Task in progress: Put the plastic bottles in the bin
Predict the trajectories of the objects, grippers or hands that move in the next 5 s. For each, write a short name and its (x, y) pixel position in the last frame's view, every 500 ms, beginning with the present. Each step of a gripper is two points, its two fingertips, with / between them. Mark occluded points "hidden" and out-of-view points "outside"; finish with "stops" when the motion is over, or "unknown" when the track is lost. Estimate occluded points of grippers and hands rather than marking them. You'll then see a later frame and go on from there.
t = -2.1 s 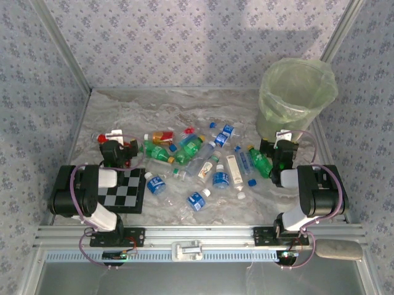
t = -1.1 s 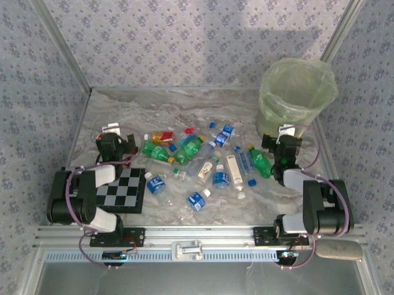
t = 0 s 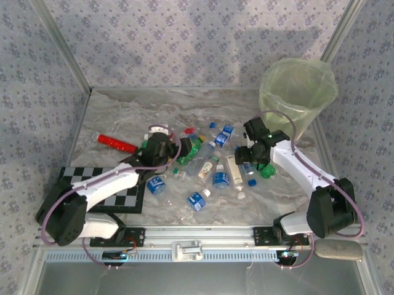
clear bottle with blue cap: (246, 165) (246, 165) (246, 164) (246, 163) (244, 139) (265, 96) (287, 80) (294, 87) hidden hidden hidden
robot's left gripper: (167, 144)/(187, 141) (175, 142)/(195, 139) (168, 141)/(188, 137) (167, 141)/(187, 137) (156, 139)/(177, 133) (135, 147)/(153, 137) (125, 156)/(142, 144) (122, 157)/(141, 146) (122, 158)/(141, 147) (128, 160)/(147, 150) (146, 180)/(166, 172)
robot's right gripper: (240, 160)/(255, 159) (241, 163)/(255, 162) (239, 162)/(252, 161) (239, 163)/(250, 162) (239, 143)/(250, 142) (256, 88)/(267, 88) (298, 64)/(310, 67) (288, 85)/(299, 89) (284, 86)/(300, 92) (277, 75)/(301, 82) (240, 119)/(262, 120)

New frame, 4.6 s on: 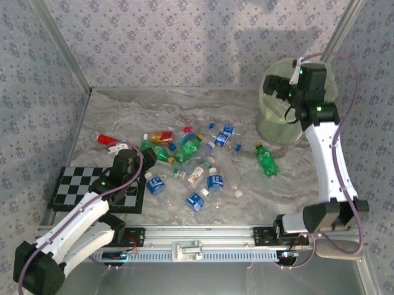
blue-label bottle with white cap: (159, 189) (159, 189) (159, 189) (158, 186) (157, 172) (174, 151) (195, 141) (198, 140) (223, 121) (261, 98) (300, 78)
robot's left gripper: (131, 161)/(150, 152) (147, 186)/(167, 178) (150, 196)/(170, 187) (155, 196)/(168, 191) (152, 181)/(163, 177) (172, 153)/(183, 155) (194, 142)/(204, 147) (196, 142)/(207, 147) (186, 136)/(205, 142) (164, 153)/(186, 150) (167, 155)/(188, 153)
robot's right gripper: (271, 80)/(295, 86) (235, 125)/(258, 125) (228, 125)/(250, 125) (229, 126)/(251, 126) (227, 126)/(249, 126) (206, 129)/(221, 126) (194, 135)/(205, 131) (194, 134)/(202, 132) (210, 126)/(220, 123) (268, 79)/(284, 79) (299, 67)/(315, 71)

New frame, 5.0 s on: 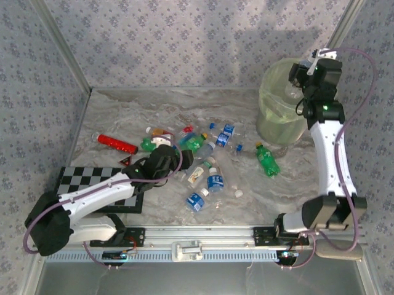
blue-label bottle with white cap: (300, 78) (294, 87) (288, 96) hidden hidden hidden hidden hidden hidden hidden hidden
clear bottle with white label: (229, 173) (229, 173) (229, 173) (229, 173) (229, 173) (229, 173) (229, 173) (230, 172) (231, 168) (233, 139) (269, 85)
robot's left gripper: (168, 155)/(189, 153) (169, 152)/(191, 153) (160, 154)/(181, 153) (148, 150)/(169, 146) (152, 153)/(172, 148) (162, 150)/(182, 146) (163, 149)/(183, 146) (163, 149)/(183, 146) (163, 149)/(183, 146) (158, 152)/(178, 147) (155, 154)/(174, 148)
robot's right gripper: (299, 67)/(314, 71) (288, 80)/(301, 84) (284, 76)/(305, 82) (267, 74)/(293, 78) (231, 133)/(253, 133) (219, 157)/(239, 156) (218, 167)/(234, 164) (220, 170)/(234, 167) (221, 165)/(232, 162) (227, 133)/(236, 131) (260, 75)/(270, 75)

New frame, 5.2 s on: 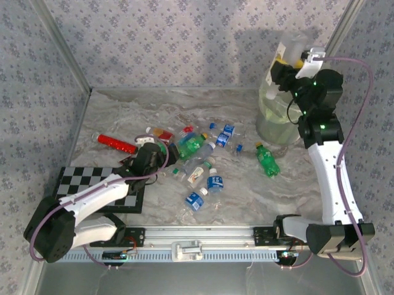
clear bottle with white label: (284, 63) (302, 64) (296, 87) hidden hidden hidden hidden hidden hidden hidden hidden
blue-label bottle with white cap: (192, 204) (192, 204) (192, 204) (192, 204) (192, 204) (192, 204) (192, 204) (192, 204) (191, 202) (189, 197) (191, 176)
robot's left gripper: (154, 155)/(174, 149) (154, 155)/(173, 149) (155, 154)/(174, 148) (155, 154)/(174, 148) (154, 154)/(173, 148) (151, 157)/(172, 153) (162, 176)/(182, 180) (175, 198)/(193, 207) (177, 204)/(190, 213) (181, 199)/(190, 206) (182, 158)/(193, 161)
robot's right gripper: (278, 60)/(291, 60) (297, 59)/(311, 60) (286, 84)/(298, 87) (280, 90)/(295, 94) (277, 78)/(300, 84) (248, 91)/(271, 93) (212, 129)/(232, 128) (214, 133)/(235, 132) (216, 132)/(237, 131) (217, 130)/(238, 131) (208, 128)/(225, 130)

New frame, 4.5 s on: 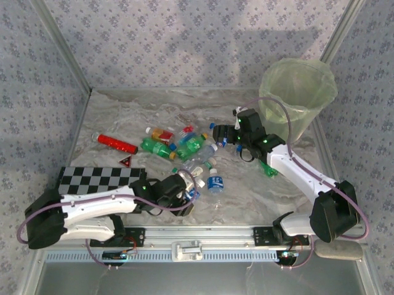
blue-label bottle with white cap: (189, 197) (191, 176) (193, 155) (195, 139) (196, 137) (210, 125) (253, 89) (295, 76) (296, 83) (289, 92) (282, 101)
robot's left gripper: (180, 200)/(190, 207) (182, 158)/(193, 161) (187, 142)/(198, 145) (191, 141)/(201, 145) (190, 142)/(202, 145) (173, 141)/(192, 143) (153, 150)/(172, 144) (165, 149)/(183, 144) (166, 148)/(184, 143) (169, 147)/(188, 144) (173, 147)/(192, 146)
robot's right gripper: (217, 131)/(238, 131) (208, 128)/(225, 130) (197, 127)/(208, 128) (191, 133)/(199, 133) (191, 134)/(197, 133) (204, 125)/(212, 125) (246, 84)/(259, 82) (295, 69)/(309, 72) (291, 78)/(304, 80) (281, 86)/(297, 91) (279, 74)/(303, 79)

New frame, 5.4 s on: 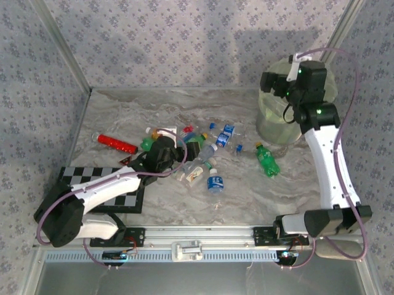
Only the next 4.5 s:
green bottle with yellow cap: (267, 160) (267, 160) (267, 160) (264, 159) (255, 156) (254, 156) (247, 145) (240, 110) (252, 79) (276, 81)
robot's left gripper: (176, 143)/(196, 143) (154, 140)/(173, 135) (149, 145)/(166, 137) (153, 149)/(170, 141) (158, 151)/(175, 143) (159, 151)/(176, 144) (159, 151)/(177, 144) (162, 152)/(180, 146) (167, 152)/(185, 147) (173, 151)/(192, 149)
robot's right gripper: (268, 75)/(294, 78) (238, 121)/(261, 119) (245, 144)/(268, 144) (251, 155)/(273, 155) (246, 159)/(264, 158) (247, 160)/(260, 159) (241, 148)/(253, 148) (229, 118)/(239, 116) (254, 69)/(266, 68) (283, 73)/(295, 75)

